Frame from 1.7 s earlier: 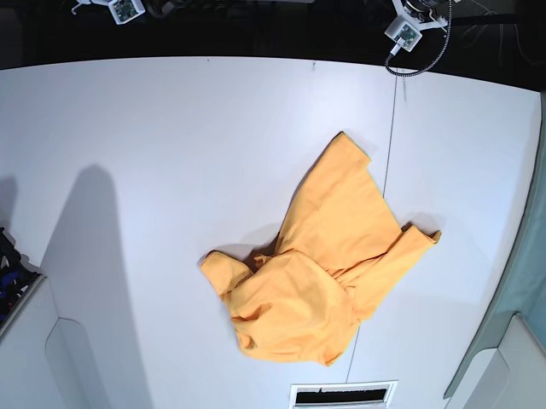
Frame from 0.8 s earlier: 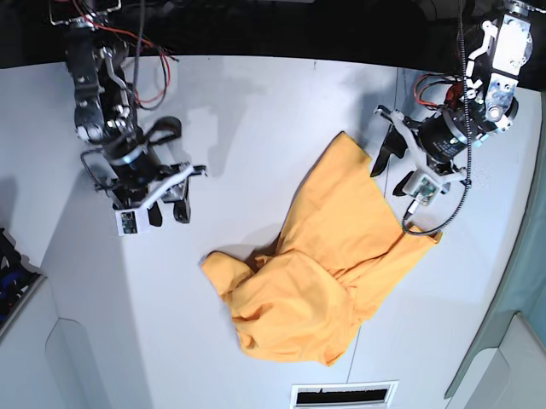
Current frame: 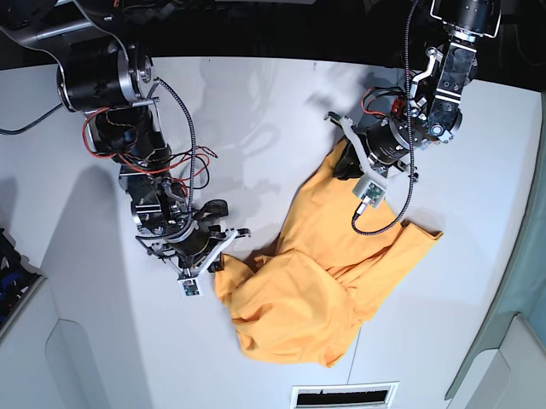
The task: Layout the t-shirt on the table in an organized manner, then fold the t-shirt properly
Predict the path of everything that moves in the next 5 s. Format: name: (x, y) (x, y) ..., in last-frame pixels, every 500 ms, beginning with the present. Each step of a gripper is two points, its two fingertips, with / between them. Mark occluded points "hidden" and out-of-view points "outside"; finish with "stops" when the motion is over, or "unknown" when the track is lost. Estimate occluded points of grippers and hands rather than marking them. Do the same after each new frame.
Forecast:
yellow t-shirt: (321, 262) (276, 269) (249, 252) (249, 220) (248, 216) (259, 215) (265, 215) (248, 206) (242, 202) stops
robot's left gripper: (338, 184)/(336, 183) (365, 215)/(364, 214) (375, 221)/(373, 219) (356, 144)/(342, 125) (364, 159)/(348, 143) (338, 123)/(337, 122) (344, 115)/(343, 114) (384, 118)/(383, 117) (387, 109)/(380, 100) (387, 111)/(380, 102) (389, 115)/(381, 106)
robot's right gripper: (212, 281)/(211, 281) (139, 315)/(138, 315) (19, 251)/(18, 251) (90, 221)/(63, 213) (227, 236)/(198, 242) (219, 260)/(215, 261) (168, 285)/(161, 284) (39, 279)/(39, 279) (80, 218)/(55, 207) (163, 218)/(129, 226) (139, 244)/(132, 246)

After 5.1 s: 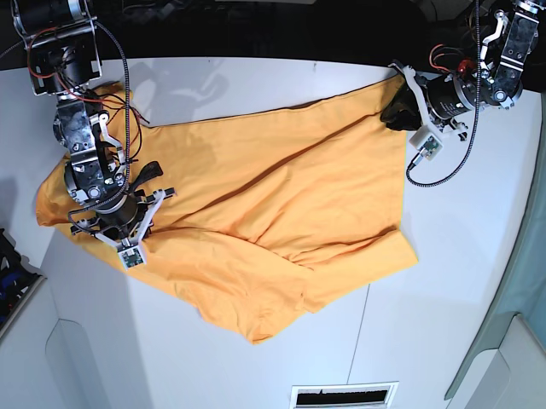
yellow t-shirt: (239, 203) (232, 206) (234, 204) (235, 201) (236, 199) (233, 196) (229, 192) (228, 191) (228, 191) (228, 191) (227, 186)
robot's left gripper: (389, 115)/(381, 106) (385, 103)/(383, 101) (386, 104)/(379, 94) (403, 113)/(393, 97) (400, 114)/(390, 98) (404, 115)/(393, 99) (403, 116)/(392, 100) (410, 153)/(394, 133) (445, 135)/(423, 125) (426, 149)/(403, 140) (378, 132)/(377, 131)
robot's right gripper: (138, 249)/(133, 251) (92, 339)/(90, 340) (62, 297)/(28, 297) (45, 219)/(16, 204) (61, 217)/(44, 203) (60, 183)/(60, 182) (47, 150)/(33, 142) (23, 144)/(11, 134) (37, 152)/(22, 138) (65, 193)/(49, 180) (66, 178)/(65, 177)

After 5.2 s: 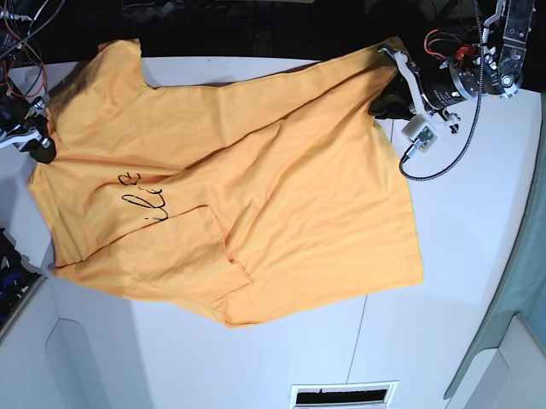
yellow t-shirt: (225, 183) (214, 159) (222, 169) (235, 202) (237, 203) (239, 205) (239, 205) (240, 205) (241, 206) (241, 208) (241, 210)
robot's left gripper: (374, 127)/(372, 125) (409, 197)/(407, 195) (493, 262)/(490, 260) (436, 288)/(426, 285) (428, 243)/(410, 235) (427, 229)/(408, 222) (427, 228)/(408, 221) (435, 247)/(416, 242) (421, 245)/(403, 245) (398, 247)/(392, 247) (400, 279)/(398, 278)
robot's right gripper: (39, 172)/(38, 171) outside outside (20, 266)/(17, 265) (24, 232)/(10, 220) (48, 189)/(34, 177) (42, 237)/(26, 225) (55, 232)/(46, 227) (58, 228)/(54, 227) (60, 228)/(59, 228) (58, 245)/(57, 245)

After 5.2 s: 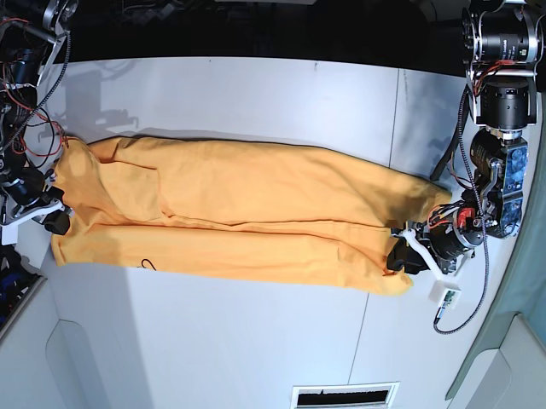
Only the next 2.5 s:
robot's left gripper: (406, 277)/(391, 273) (411, 254)/(392, 250) (402, 233)/(383, 228) (395, 241)/(393, 241) (398, 252)/(389, 249) (390, 253)/(388, 253)

